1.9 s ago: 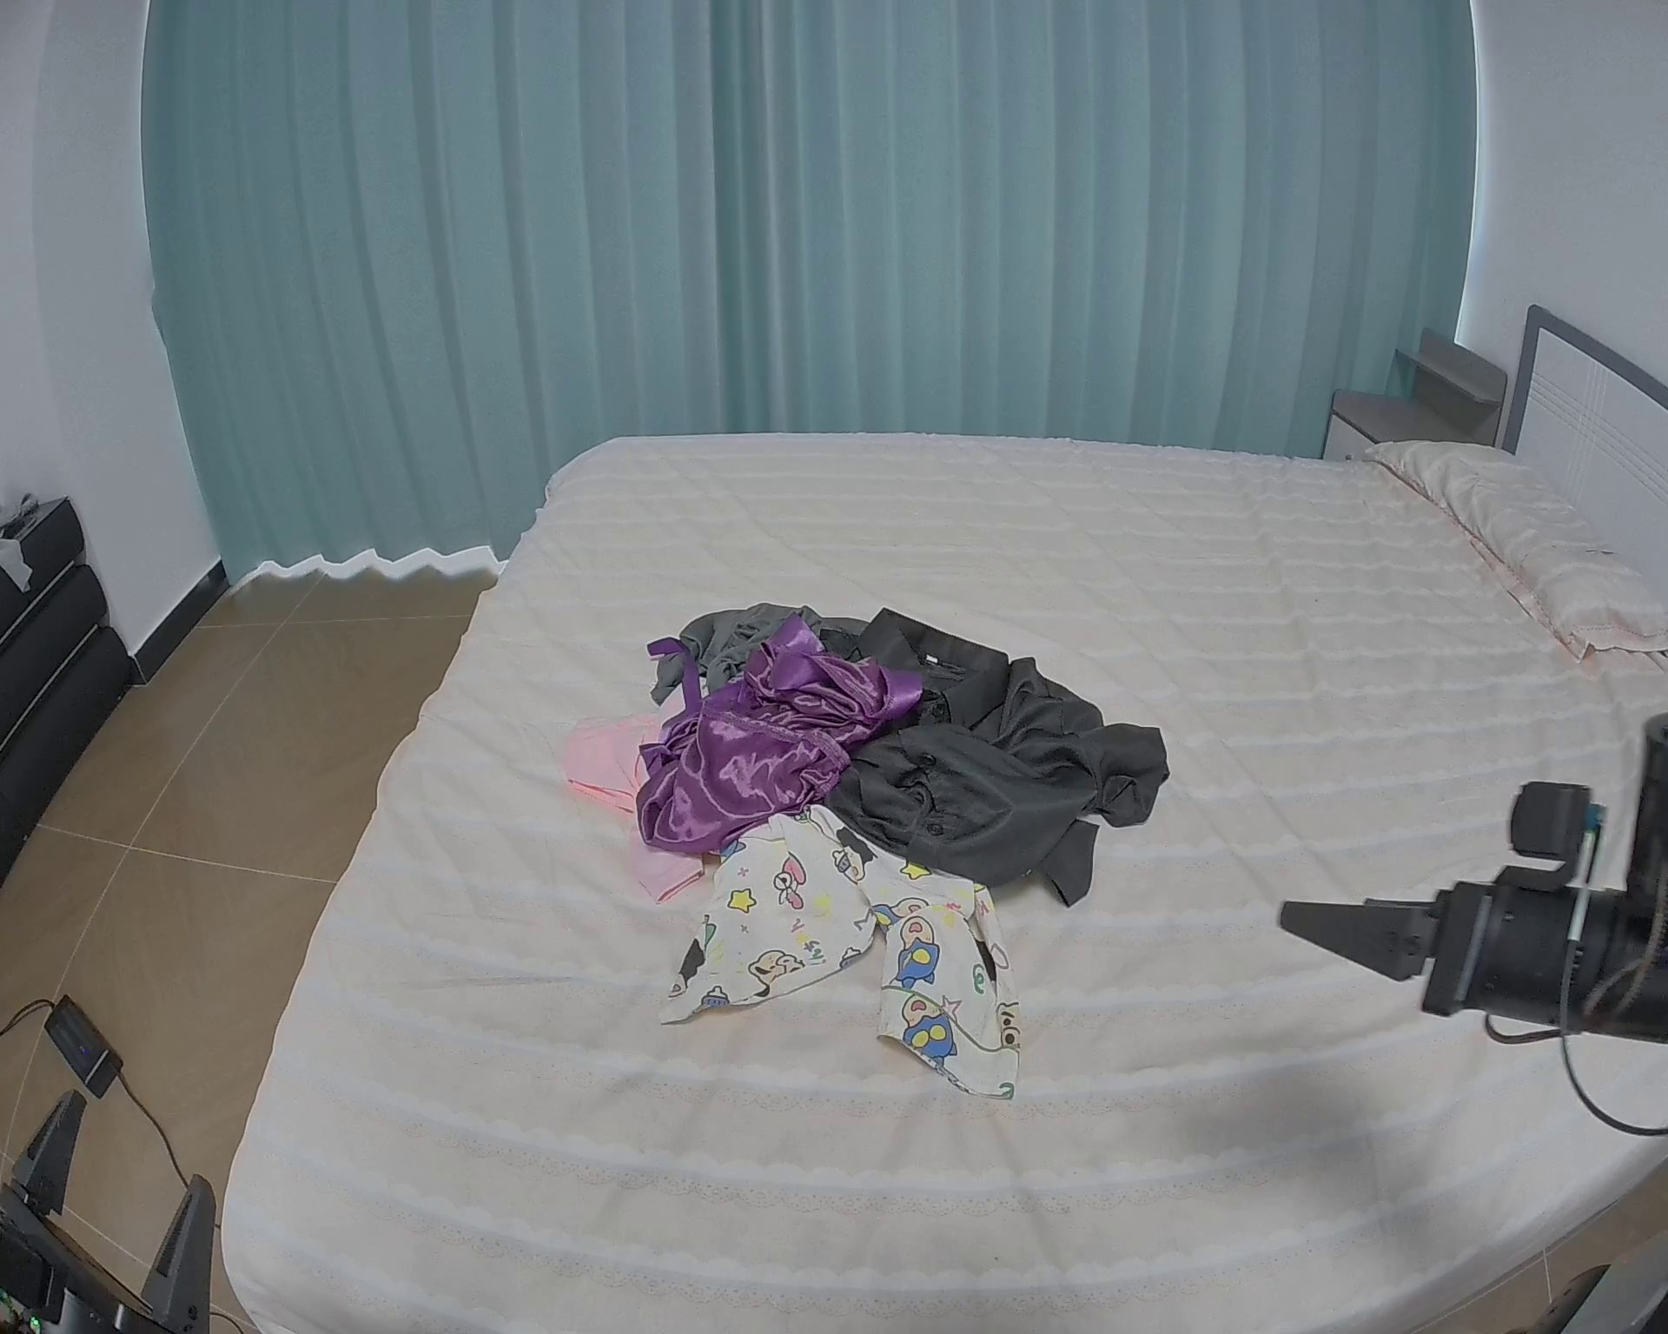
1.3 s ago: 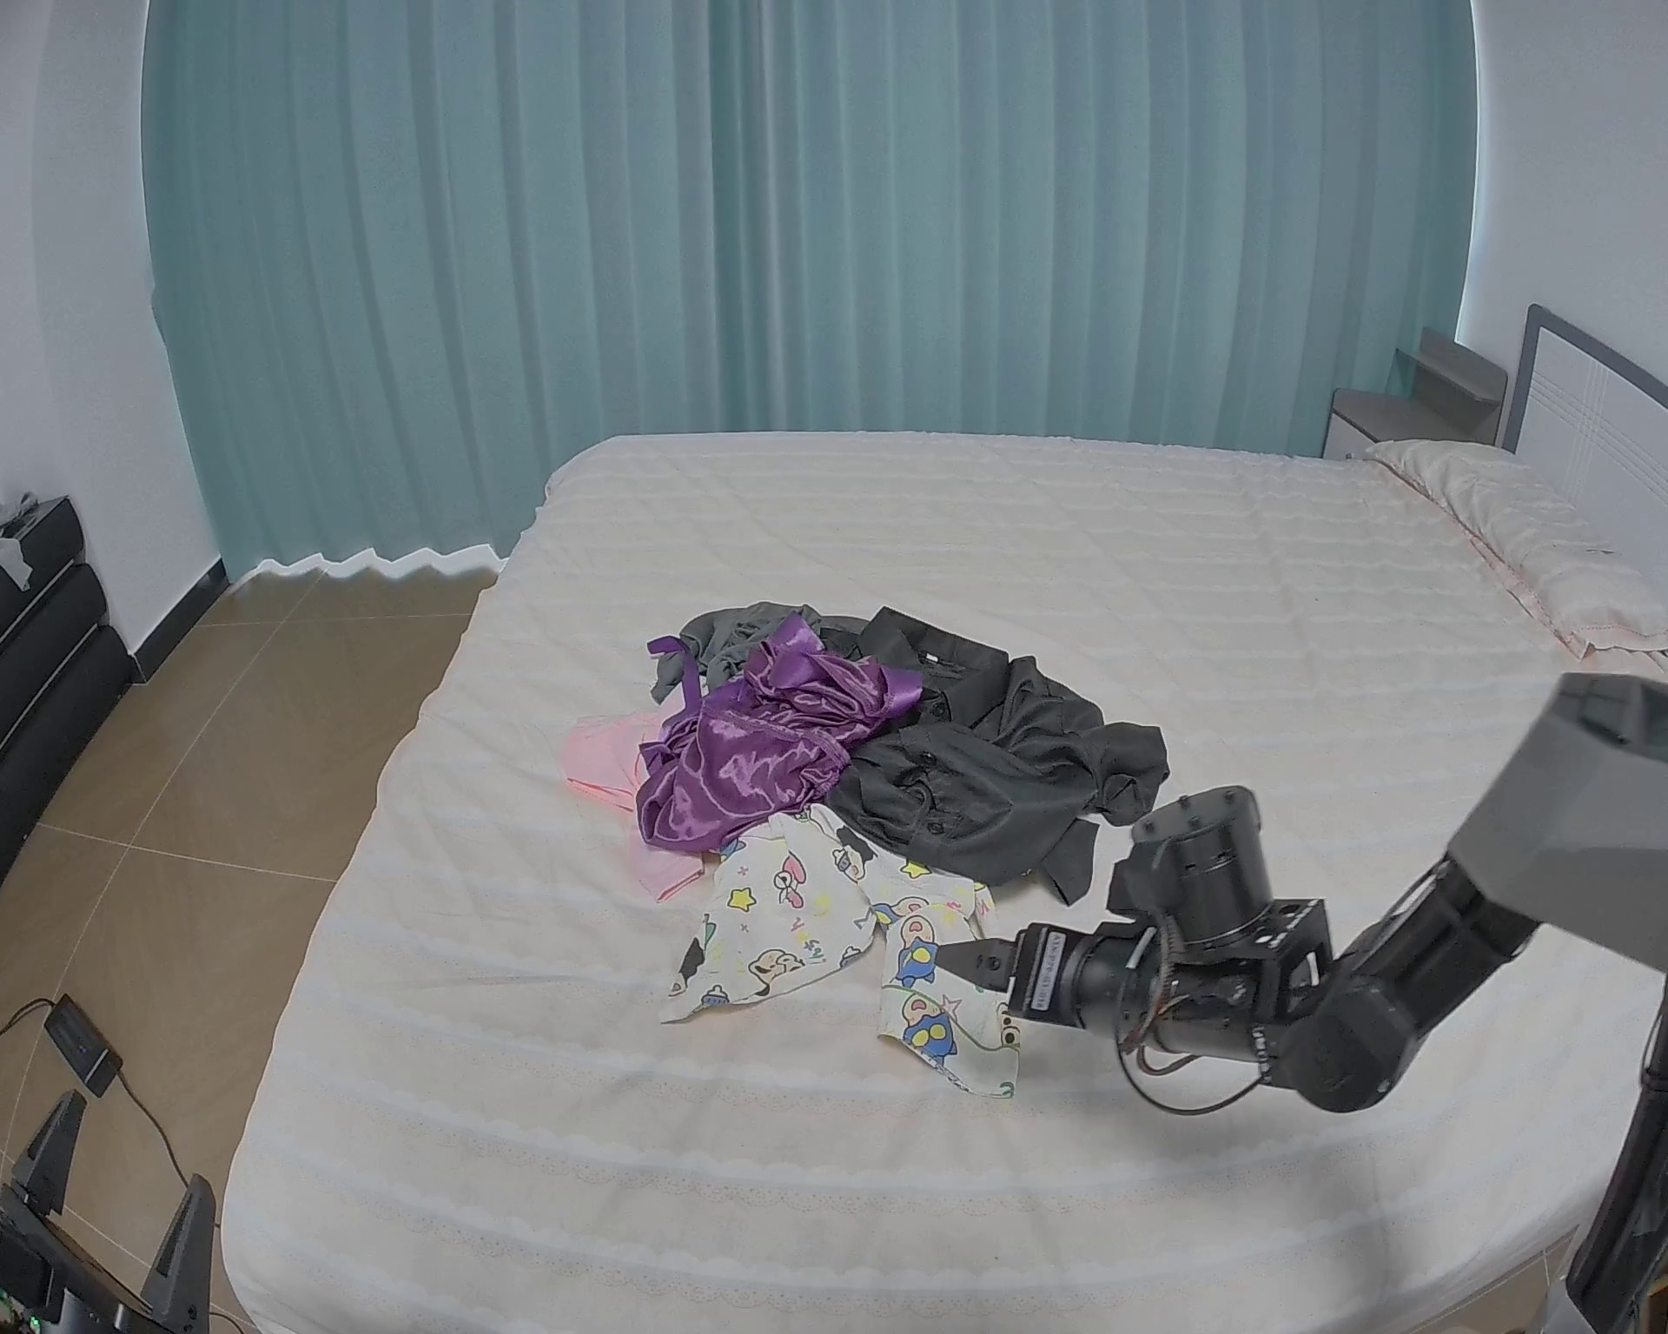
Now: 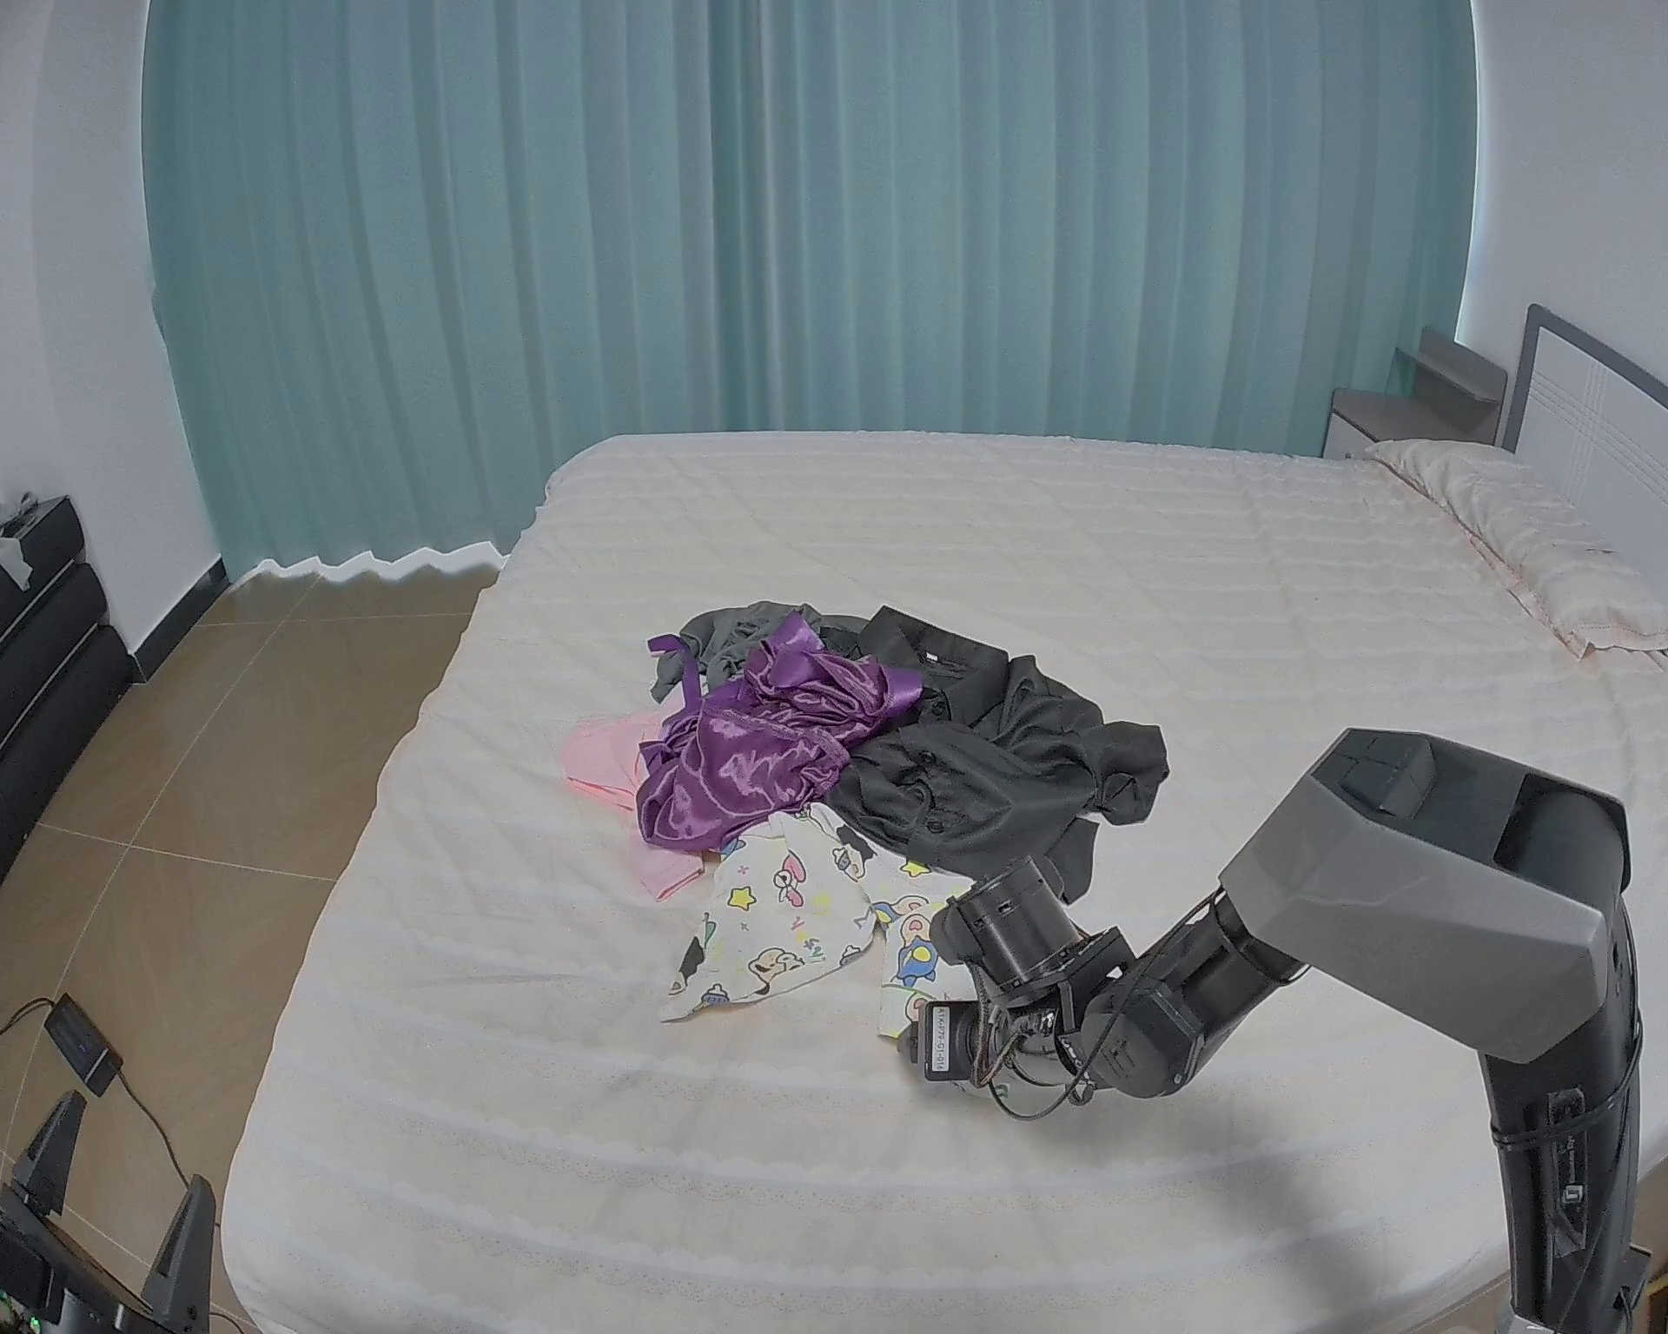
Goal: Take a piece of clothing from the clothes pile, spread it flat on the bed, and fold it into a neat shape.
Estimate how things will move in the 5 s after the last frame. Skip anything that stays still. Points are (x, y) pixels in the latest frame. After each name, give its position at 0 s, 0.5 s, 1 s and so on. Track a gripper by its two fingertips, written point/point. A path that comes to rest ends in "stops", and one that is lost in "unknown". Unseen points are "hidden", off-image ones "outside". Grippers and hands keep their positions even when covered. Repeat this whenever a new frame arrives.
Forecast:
white cartoon-print shirt: (855, 917) (855, 917) (861, 917) (881, 921) (920, 926) (944, 923) (966, 914) (981, 904) (990, 894) (994, 882) (996, 877)
robot's left gripper: (82, 1097)/(200, 1178) (82, 1097)/(199, 1177) (80, 1095)/(201, 1179) (20, 1044)/(131, 1137) (179, 970)/(283, 1125) (455, 949)/(570, 1056) (678, 962)/(803, 1016) (742, 940)/(869, 967) (724, 979)/(851, 1011) (744, 963)/(866, 992) (752, 958)/(801, 966)
robot's right gripper: (909, 1038)/(1006, 1037) (949, 1043)/(956, 1042) (1000, 1079)/(1006, 1079) (1090, 1061)/(1096, 1059) (1170, 945)/(1174, 943) (1201, 883)/(1205, 882) (1215, 796)/(1218, 796) (1221, 745)/(1224, 745) (1220, 717)/(1223, 718) (1210, 672)/(1213, 673) (1213, 659)/(1216, 661)

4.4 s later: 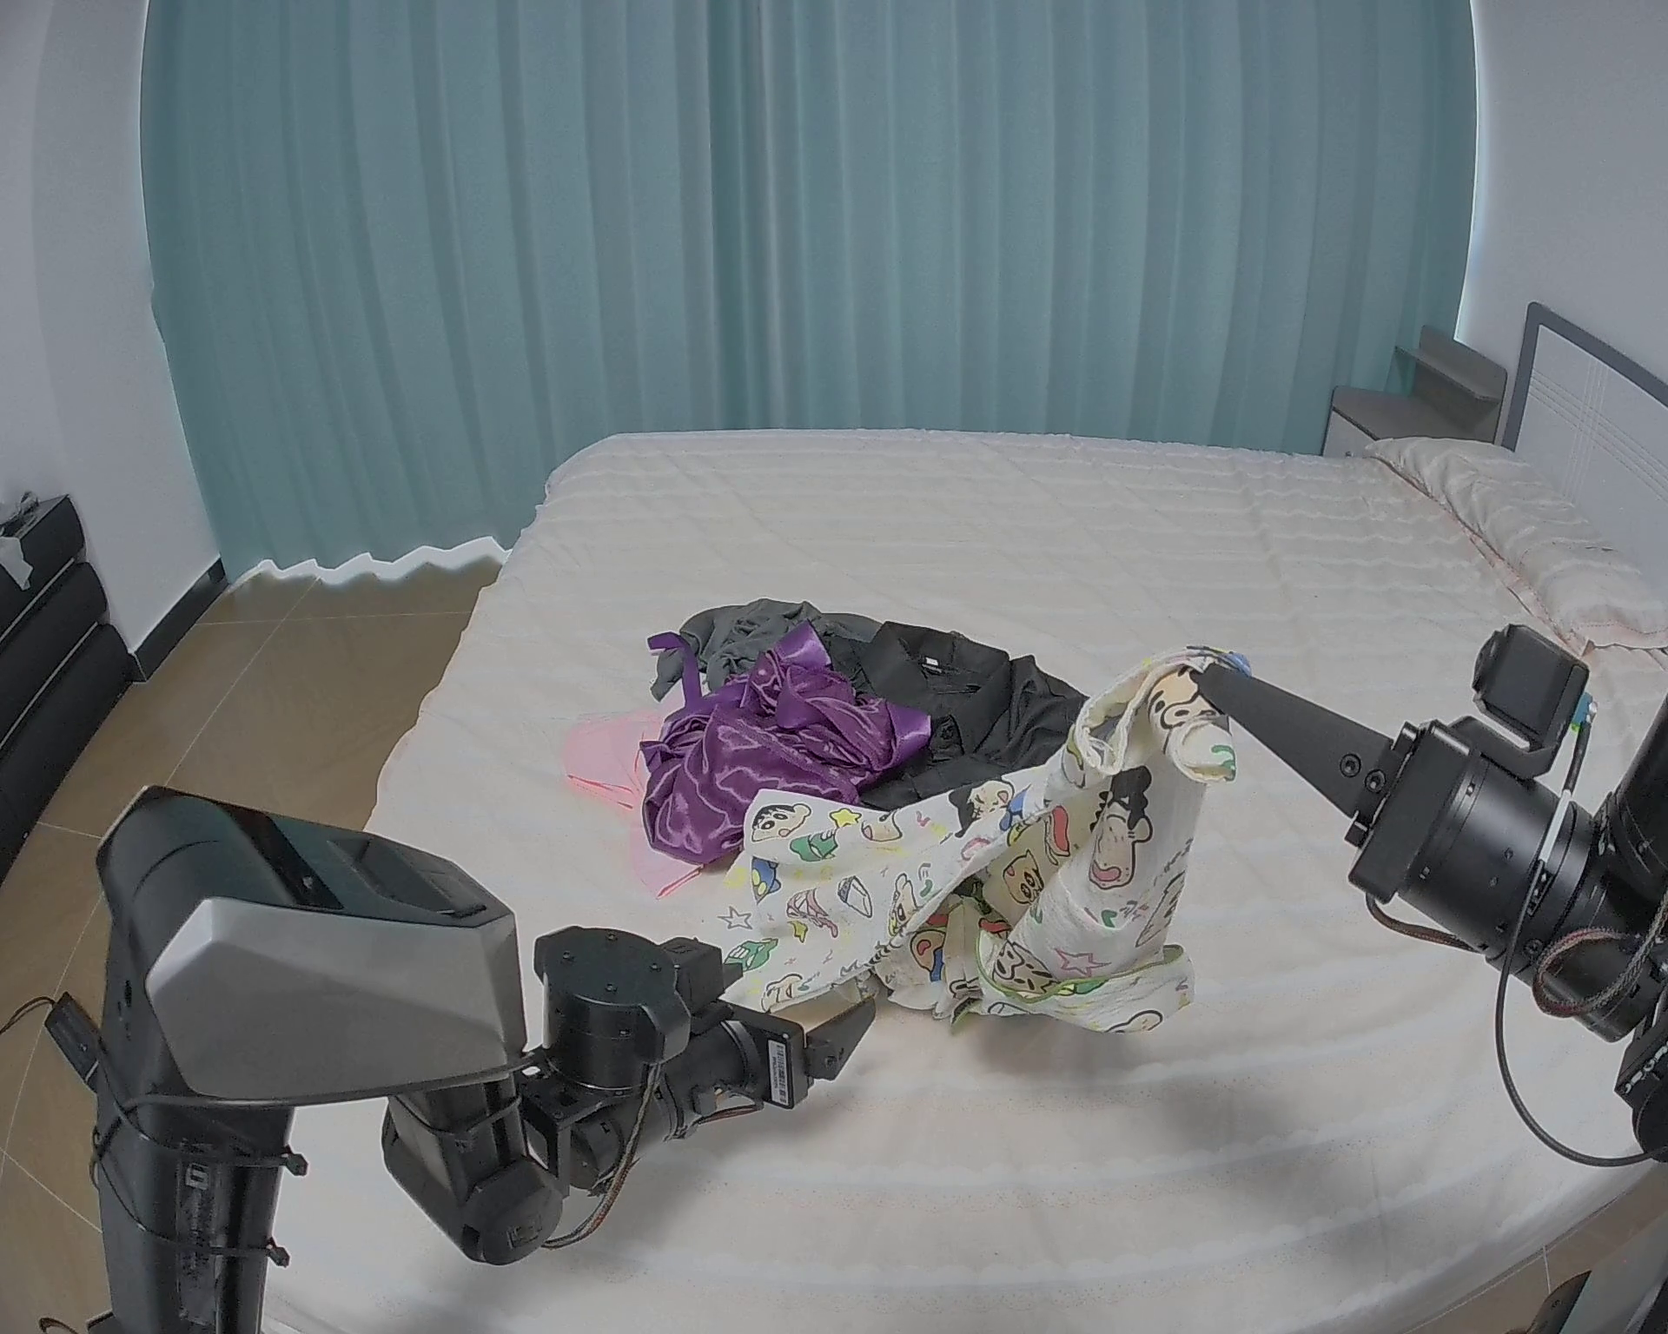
white cartoon-print shirt: (993, 883) (998, 875) (987, 883) (966, 870) (916, 873) (926, 978) (928, 1003) (932, 959) (933, 940) stops
robot's left gripper: (737, 969)/(861, 1000) (738, 951)/(830, 966) (728, 955)/(733, 956) (616, 755)/(622, 754) (549, 626)/(556, 625) (628, 799)/(635, 798) (625, 841)/(632, 840) (640, 869)/(647, 868) (644, 854)/(651, 853) (655, 813)/(663, 812) (663, 777)/(670, 776)
robot's right gripper: (1212, 676)/(1215, 677) (1212, 659)/(1215, 660) (1215, 694)/(1218, 695) (1258, 639)/(1262, 642) (1358, 475)/(1360, 480) (1235, 679)/(1238, 683) (1215, 727)/(1217, 731) (1235, 731)/(1237, 734) (1255, 726)/(1257, 729) (1279, 691)/(1281, 695) (1310, 643)/(1312, 648)

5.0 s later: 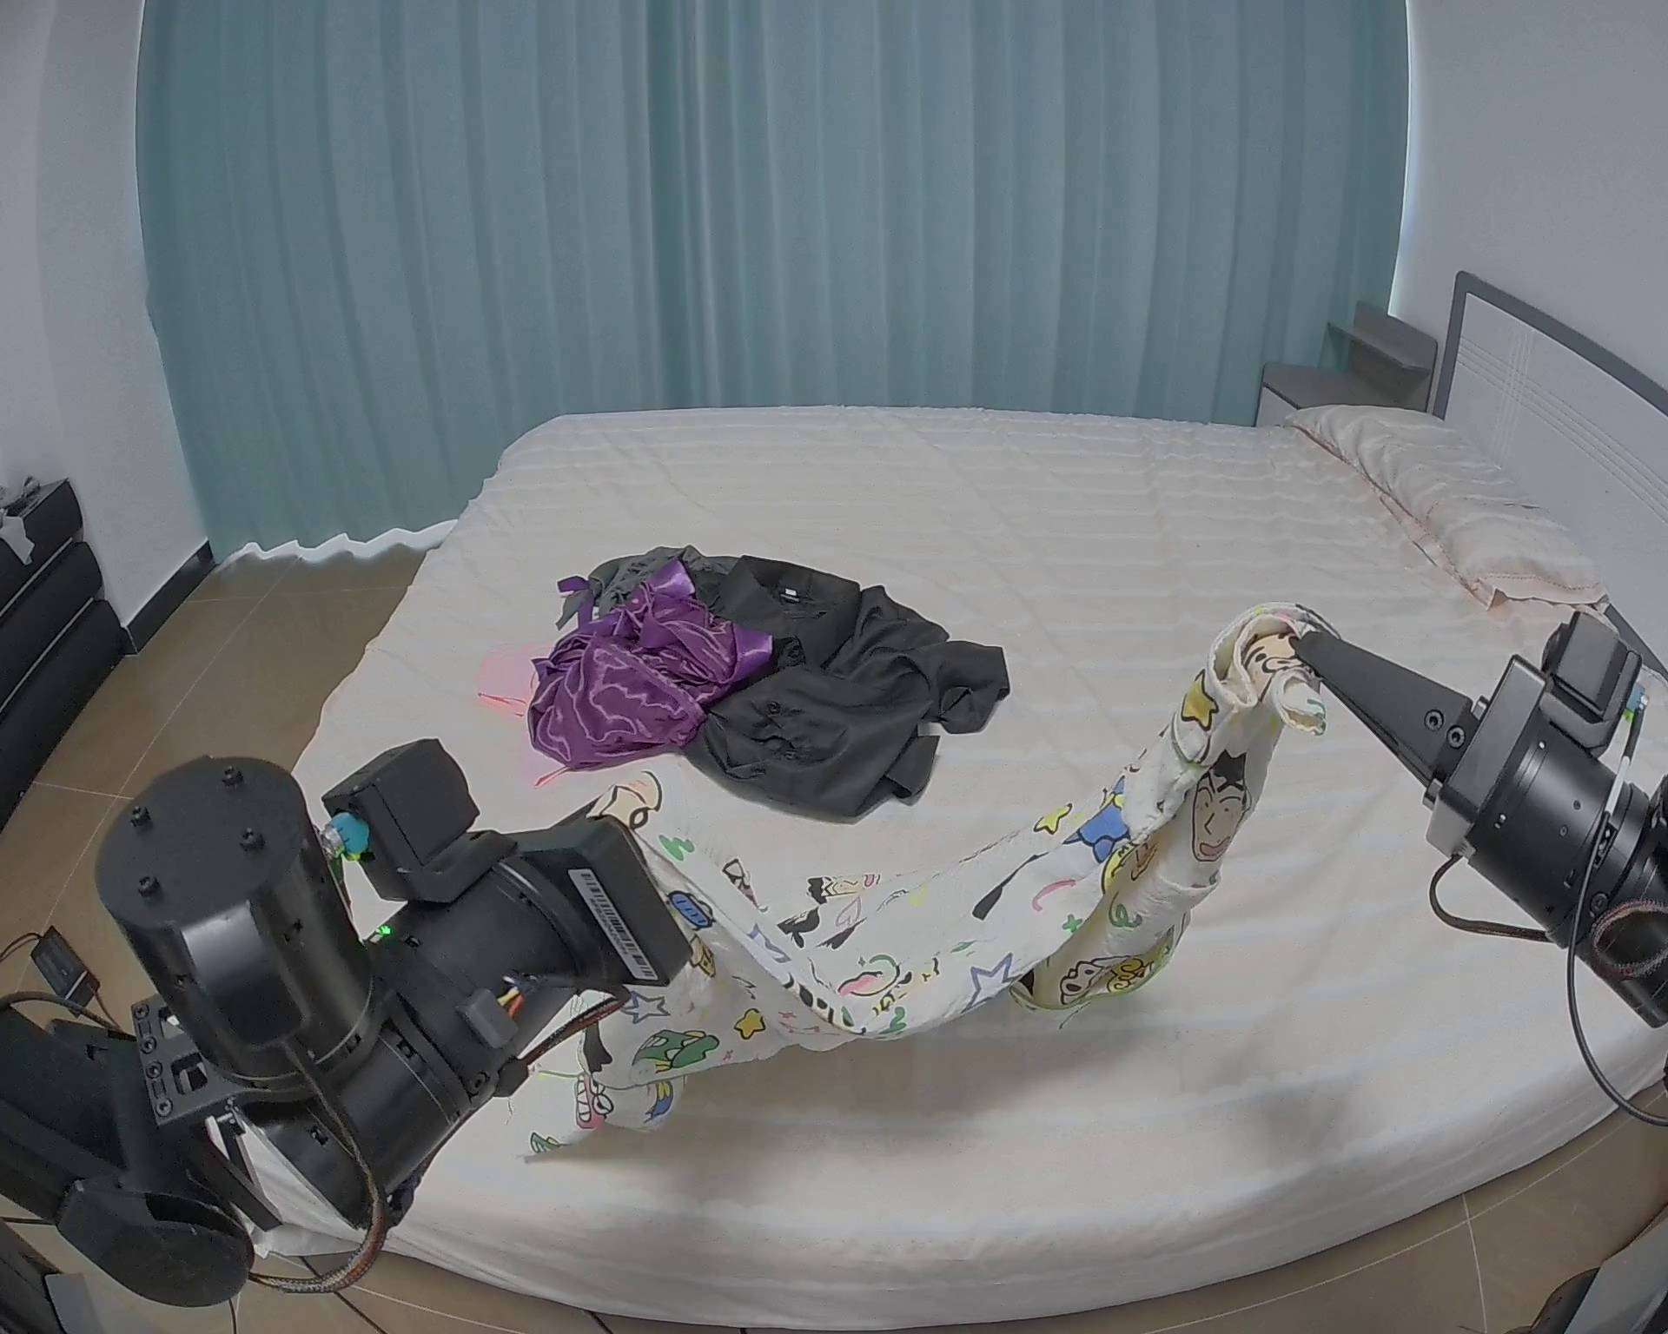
white cartoon-print shirt: (920, 938) (920, 946) (930, 957) (945, 965) (949, 970) (938, 986) (954, 975) (995, 959) (1003, 1000) (975, 959) (959, 873)
robot's left gripper: (663, 777)/(670, 776) (682, 768)/(689, 766) (702, 724)/(710, 722) (713, 714)/(721, 712) (715, 723)/(723, 721) (710, 761)/(718, 760) (667, 766)/(675, 765) (526, 732)/(533, 730) (415, 681)/(421, 680) (524, 662)/(531, 659) (609, 630)/(615, 628)
robot's right gripper: (1310, 643)/(1312, 648) (1326, 637)/(1327, 641) (1373, 604)/(1374, 609) (1404, 601)/(1405, 606) (1414, 612)/(1415, 618) (1380, 628)/(1381, 633) (1405, 675)/(1405, 679) (1559, 632)/(1555, 636) (1664, 590)/(1658, 594) (1454, 506)/(1453, 512) (1342, 417)/(1344, 423)

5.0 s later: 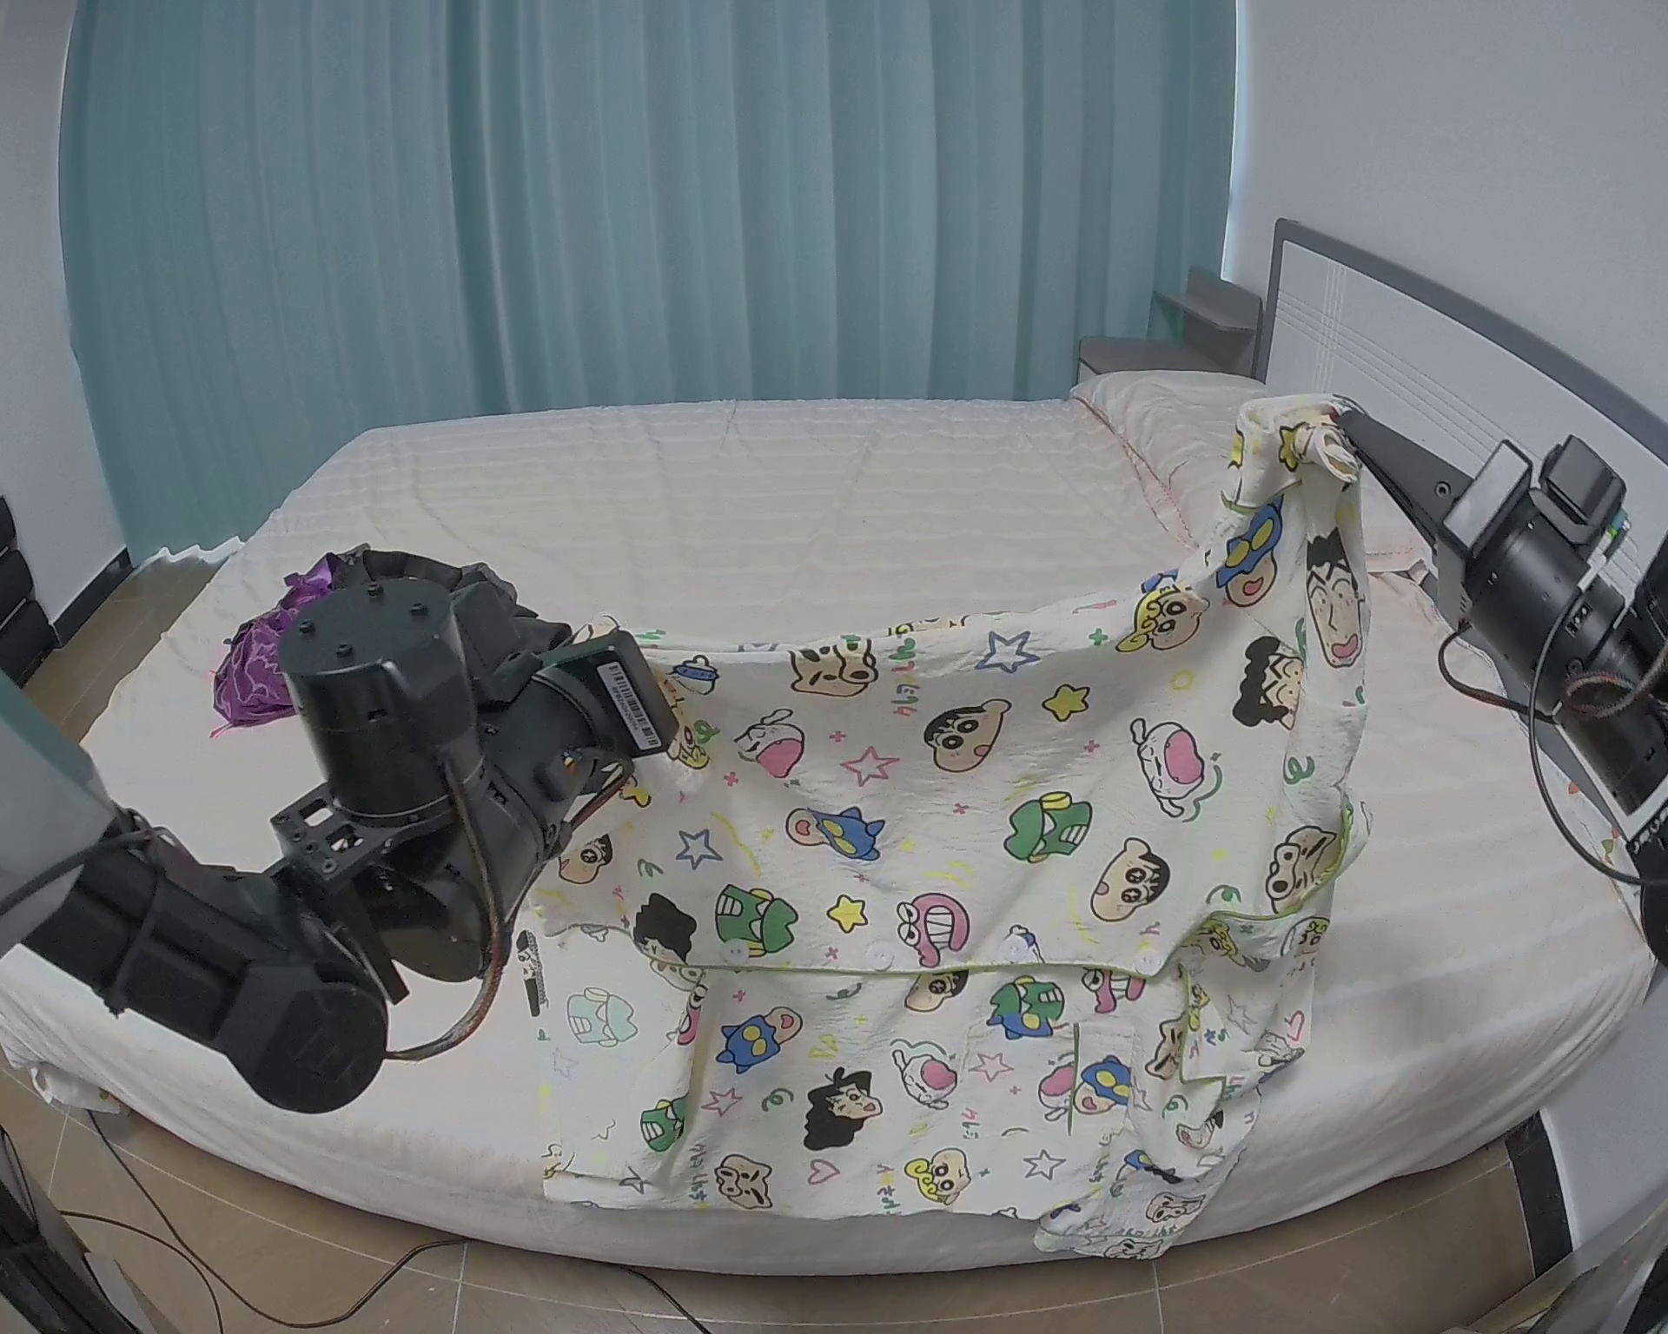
white cartoon-print shirt: (959, 873) (949, 919) (938, 965) (928, 1011) (917, 1058) (908, 1070) stops
robot's left gripper: (609, 630)/(615, 628) (653, 656)/(659, 654) (674, 716)/(680, 715) (680, 754)/(685, 753) (638, 792)/(712, 773) (567, 808)/(671, 781) (535, 789)/(639, 761) (545, 802)/(650, 767) (546, 767)/(641, 706) (519, 868)/(620, 802) (471, 942)/(570, 869)
robot's right gripper: (1342, 417)/(1344, 423) (1258, 452)/(1261, 456) (1220, 502)/(1222, 506) (1191, 579)/(1194, 583) (1123, 645)/(1168, 688) (1135, 663)/(1200, 728) (1199, 763)/(1271, 811) (1227, 886)/(1305, 906) (1226, 934)/(1306, 942) (1222, 991)/(1307, 975) (1189, 1043)/(1278, 1001)

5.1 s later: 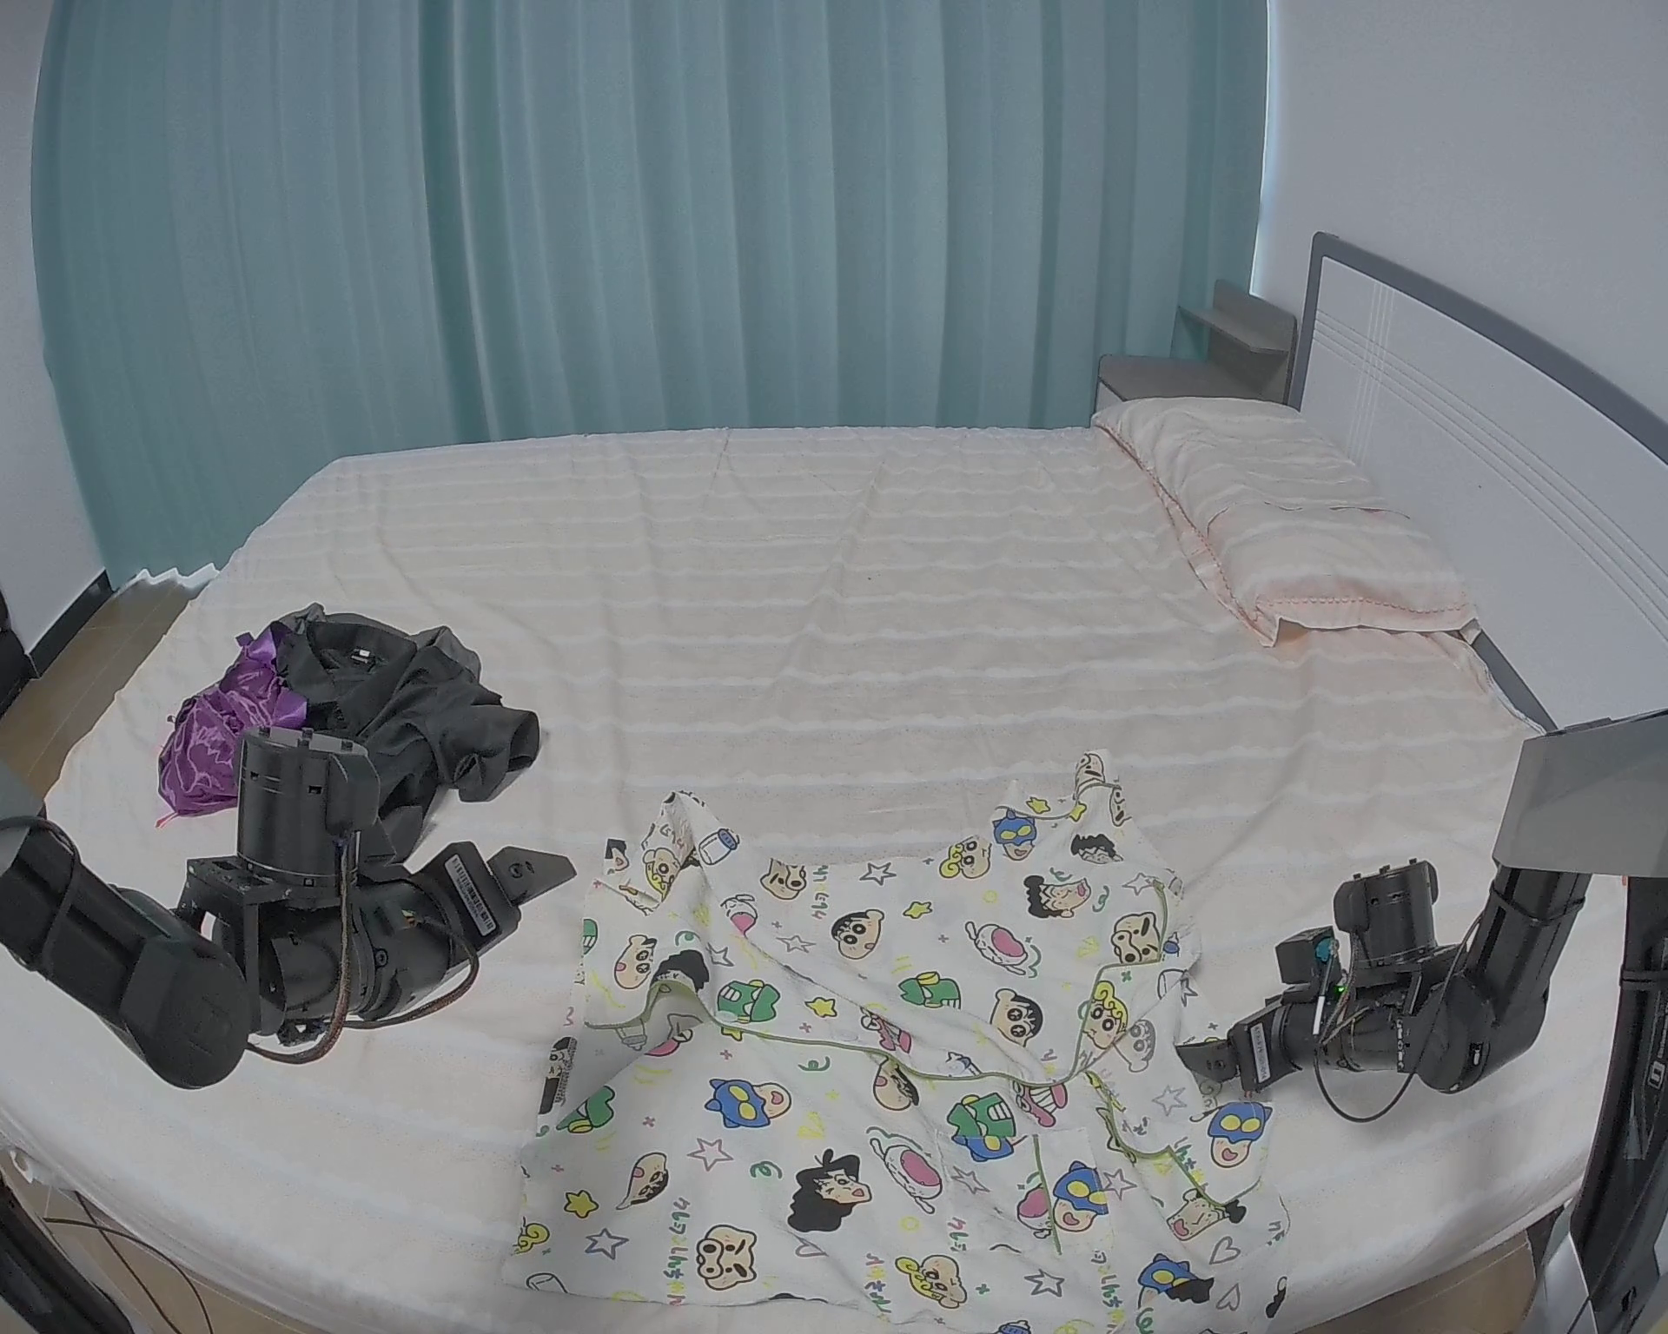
white cartoon-print shirt: (899, 1079) (899, 1079) (899, 1079) (927, 1080) (948, 1079) (951, 1079) (951, 1079) (951, 1102) stops
robot's left gripper: (466, 948)/(566, 875) (464, 950)/(564, 877) (465, 953)/(565, 881) (464, 954)/(564, 882) (472, 964)/(574, 894) (524, 950)/(627, 884) (586, 908)/(690, 854) (597, 909)/(699, 855) (588, 925)/(700, 917) (523, 873)/(629, 859) (441, 828)/(539, 798)
robot's right gripper: (1177, 1051)/(1267, 1006) (1163, 1065)/(1229, 1030) (1223, 1029)/(1227, 1027) (1310, 984)/(1314, 983) (1338, 954)/(1344, 953) (1307, 931)/(1389, 932) (1295, 903)/(1366, 933) (1284, 917)/(1354, 946) (1275, 932)/(1346, 960) stops

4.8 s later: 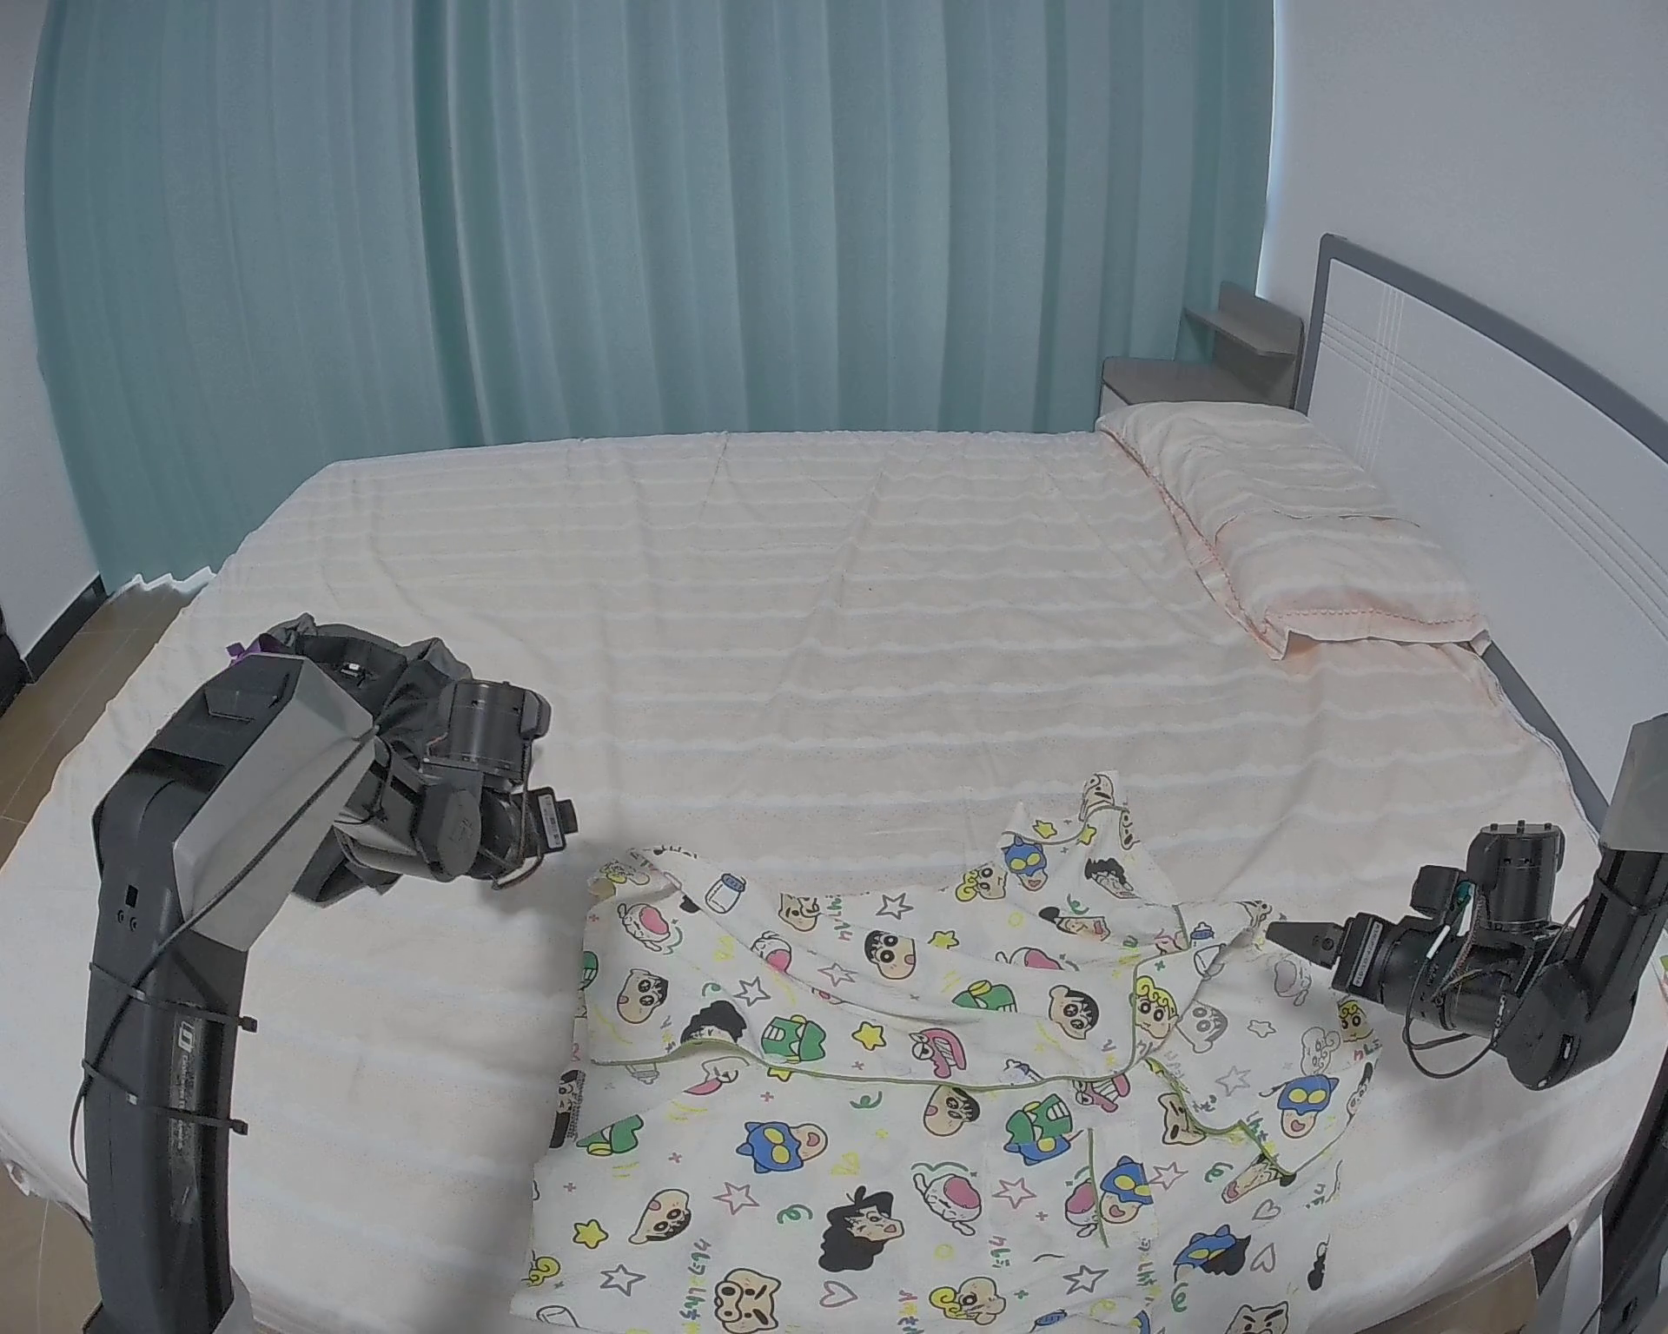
robot's left gripper: (452, 842)/(551, 821) (476, 832)/(575, 784) (506, 901)/(608, 826) (541, 960)/(632, 865) (559, 983)/(651, 890) (559, 986)/(650, 894) (558, 984)/(648, 891) (557, 985)/(646, 892) (555, 984)/(644, 891) (554, 1011)/(644, 923) (550, 1033)/(648, 965)
robot's right gripper: (1273, 930)/(1343, 958) (1272, 883)/(1337, 921) (1183, 774)/(1258, 819) (1083, 790)/(1170, 828) (1061, 803)/(1151, 838) (1052, 809)/(1141, 841) (1103, 825)/(1107, 826) (1146, 781)/(1150, 783) (1161, 717)/(1164, 719) (1159, 774)/(1210, 803) (1168, 829)/(1242, 886)

